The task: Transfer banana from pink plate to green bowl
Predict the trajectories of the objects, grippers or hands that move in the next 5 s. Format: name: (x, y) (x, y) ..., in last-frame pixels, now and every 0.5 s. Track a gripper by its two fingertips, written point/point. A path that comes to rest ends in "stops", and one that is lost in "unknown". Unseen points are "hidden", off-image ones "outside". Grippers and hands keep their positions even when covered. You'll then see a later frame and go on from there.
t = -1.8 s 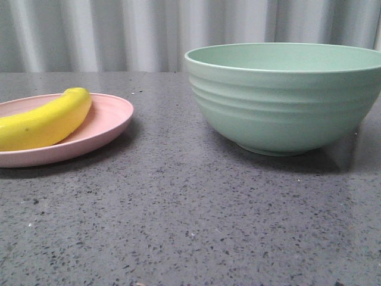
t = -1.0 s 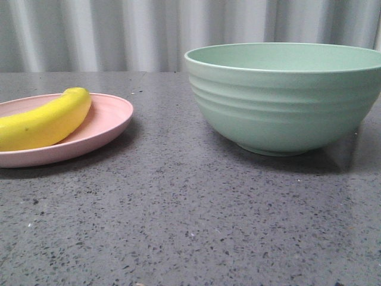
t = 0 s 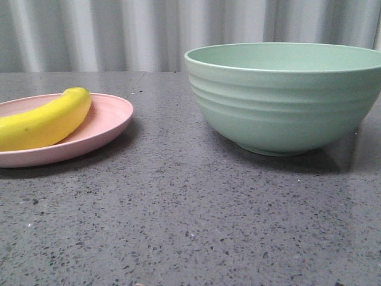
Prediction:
yellow banana: (38, 124) (38, 124) (38, 124) (38, 124) (38, 124) (38, 124) (38, 124) (38, 124) (38, 124) (38, 124) (46, 99)
pink plate: (40, 127) (40, 127) (40, 127) (40, 127) (40, 127) (40, 127) (40, 127) (40, 127) (40, 127) (40, 127) (32, 129)
black gripper: outside outside outside outside outside outside outside outside (19, 124)/(22, 111) (25, 149)/(25, 126) (45, 123)/(44, 102)

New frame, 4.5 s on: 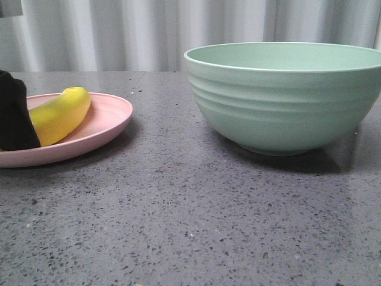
yellow banana: (38, 124) (46, 99) (53, 74) (74, 45) (146, 1) (167, 10) (188, 20) (248, 7) (278, 20) (313, 39) (336, 64)
pink plate: (40, 127) (32, 129) (23, 130) (17, 131) stops
black gripper: (25, 149)/(25, 126) (45, 123)/(44, 102) (66, 97)/(62, 79) (99, 67)/(94, 50) (182, 18)/(176, 5) (208, 16)/(200, 4) (233, 15)/(224, 3) outside outside outside outside

